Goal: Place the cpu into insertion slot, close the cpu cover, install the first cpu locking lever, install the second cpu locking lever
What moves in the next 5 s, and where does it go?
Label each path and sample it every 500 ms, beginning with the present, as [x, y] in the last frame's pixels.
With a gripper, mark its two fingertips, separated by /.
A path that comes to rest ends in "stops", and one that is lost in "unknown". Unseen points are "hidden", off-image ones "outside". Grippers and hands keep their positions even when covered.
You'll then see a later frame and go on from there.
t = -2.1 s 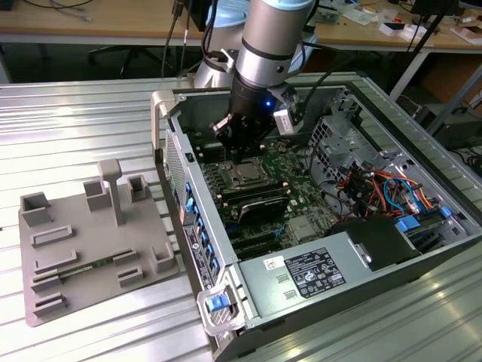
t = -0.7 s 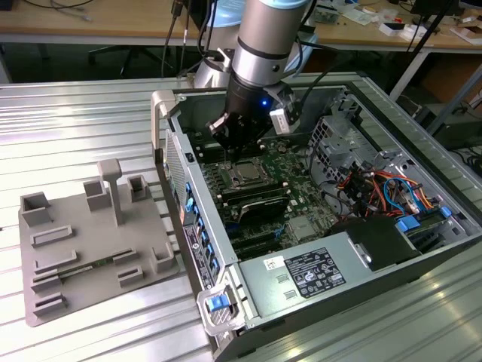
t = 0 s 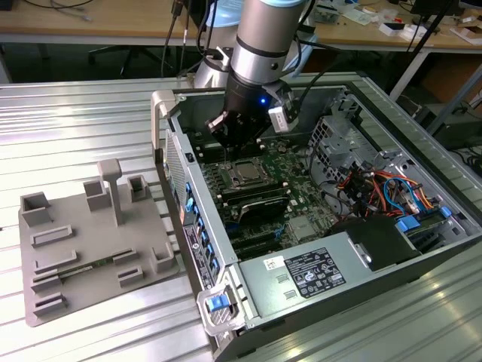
gripper: [233, 155]/[233, 155] [232, 153]/[232, 153] [231, 151]/[231, 151] [230, 149]/[229, 149] [226, 149]/[226, 150] [224, 147]/[224, 147] [222, 144]/[221, 144] [220, 141]/[220, 141] [220, 139]/[219, 139] [221, 139]/[221, 139] [223, 139]/[223, 139]

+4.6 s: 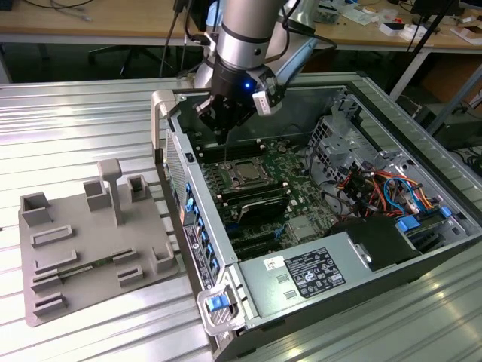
metal cpu locking lever: [226, 149] [227, 149] [228, 149] [229, 149] [239, 153] stops
gripper: [222, 139]/[221, 139] [224, 139]/[223, 139] [225, 139]/[225, 139] [227, 139]/[227, 139] [229, 139]/[229, 139] [230, 140]/[230, 140] [232, 141]/[232, 141] [233, 143]/[233, 143] [236, 147]/[235, 147] stops

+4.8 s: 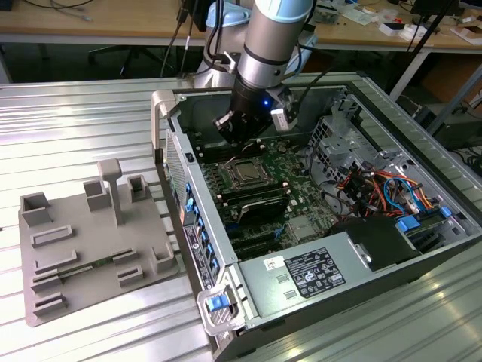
gripper: [237, 150]/[237, 150] [236, 149]/[236, 149] [237, 150]/[237, 150] [239, 150]/[238, 150] [241, 151]/[241, 151] [245, 151]/[244, 151] [249, 152]/[248, 152] [251, 153]/[251, 153] stops

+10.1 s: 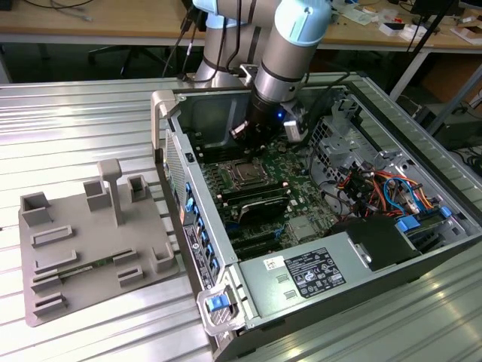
gripper: [249, 155]/[249, 155] [249, 156]/[249, 156] [249, 154]/[248, 154] [254, 151]/[253, 151] [258, 157]/[258, 157] [262, 163]/[262, 163] [265, 156]/[265, 156] [267, 150]/[267, 150] stops

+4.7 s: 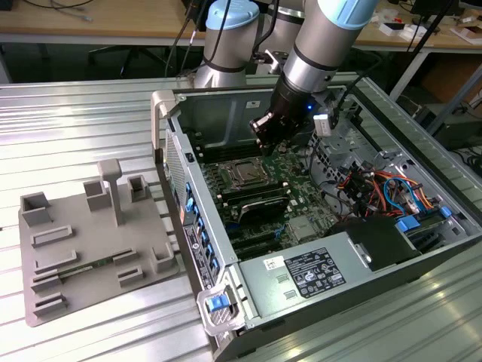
gripper: [267, 150]/[267, 150] [268, 151]/[268, 151] [272, 159]/[272, 159] [273, 162]/[273, 162] [274, 167]/[274, 167] [274, 172]/[274, 172] [274, 177]/[274, 177] [272, 179]/[272, 179] [267, 181]/[267, 181] [259, 183]/[258, 183] [253, 184]/[252, 184]

